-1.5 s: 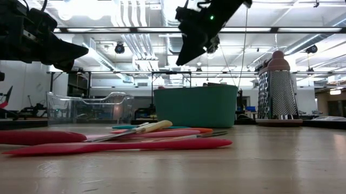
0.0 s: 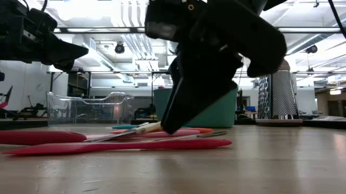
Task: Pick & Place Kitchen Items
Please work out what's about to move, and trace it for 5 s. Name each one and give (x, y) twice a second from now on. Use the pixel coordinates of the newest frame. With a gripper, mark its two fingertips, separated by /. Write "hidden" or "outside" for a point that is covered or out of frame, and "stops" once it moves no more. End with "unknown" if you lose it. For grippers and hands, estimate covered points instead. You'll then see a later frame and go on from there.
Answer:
robot's right gripper: (164, 131)/(162, 127) (178, 149)/(173, 140) (184, 152)/(182, 150) (167, 124)/(167, 124) (97, 79)/(102, 83) (80, 93)/(99, 101) (85, 158)/(102, 151) (102, 162)/(104, 161) (108, 151)/(108, 151) (193, 91)/(192, 92) (222, 116)/(215, 117)

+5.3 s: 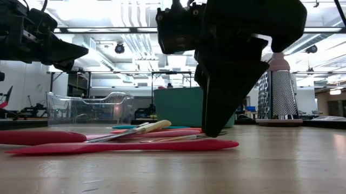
red silicone spatula: (121, 147) (121, 147) (125, 146) (111, 136) (99, 138) (97, 148) (97, 148) (93, 149) (90, 149) stops
robot's right gripper: (210, 137)/(206, 134) (200, 142)/(198, 139) (210, 161)/(207, 157) (202, 140)/(200, 140) (180, 99)/(180, 99) (192, 98)/(192, 99) (174, 156)/(176, 148) (182, 182)/(182, 180) (161, 121)/(161, 121) (157, 108)/(157, 108) (157, 155)/(158, 144)

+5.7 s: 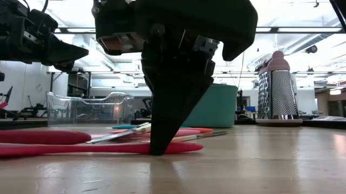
red silicone spatula: (86, 149) (86, 149) (86, 146) (85, 144) (84, 153) (81, 156) (74, 152) (66, 150) (68, 158) stops
robot's right gripper: (170, 190)/(169, 187) (167, 177)/(166, 174) (160, 154)/(159, 153) (150, 127)/(150, 127) (117, 123)/(121, 124) (147, 171)/(150, 161) (128, 163)/(129, 161) (121, 132)/(121, 132) (82, 143)/(84, 142) outside/(12, 137) outside

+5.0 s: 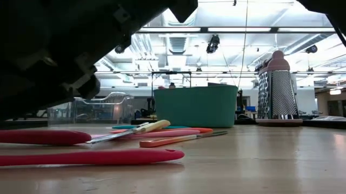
red silicone spatula: (68, 158) (68, 158) (68, 158) (62, 134) (81, 87) hidden hidden hidden hidden hidden hidden
robot's right gripper: outside outside outside outside outside (71, 24)/(79, 34) outside outside outside outside outside

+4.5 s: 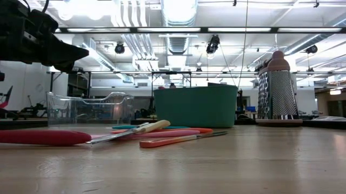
robot's left gripper: (87, 57)/(86, 57) (87, 57)/(86, 57) (87, 57)/(86, 57) (87, 57)/(86, 57) (87, 57)/(86, 57) (87, 57)/(86, 57) (87, 57)/(86, 57) (87, 57)/(86, 57) (88, 47)/(88, 46) (87, 10)/(86, 9) (127, 11)/(126, 10)
robot's right gripper: outside outside outside (218, 11)/(218, 12) (183, 20)/(182, 21) outside (265, 10)/(265, 10) (282, 33)/(282, 34) (286, 30)/(286, 30) stops

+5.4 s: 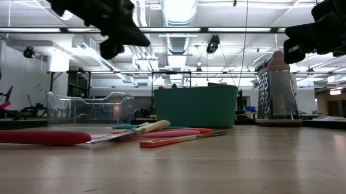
utensil with thick red handle: (43, 137) (43, 137) (43, 137) (43, 137) (43, 137) (43, 137) (43, 137) (31, 135) (29, 134) (31, 134) (33, 134)
cream-handled utensil: (124, 131) (124, 131) (124, 131) (123, 130) (122, 130) (123, 130) (121, 130) (118, 126) (117, 126) (116, 128) (115, 130)
robot's left gripper: (147, 43)/(148, 42) (164, 80)/(174, 70) (158, 109)/(170, 105) (156, 118)/(167, 116) (157, 119)/(165, 117) (162, 118)/(170, 115) (160, 124)/(167, 122) (161, 124)/(164, 123) (167, 119)/(168, 119) (175, 110)/(180, 108) (169, 127)/(178, 125)

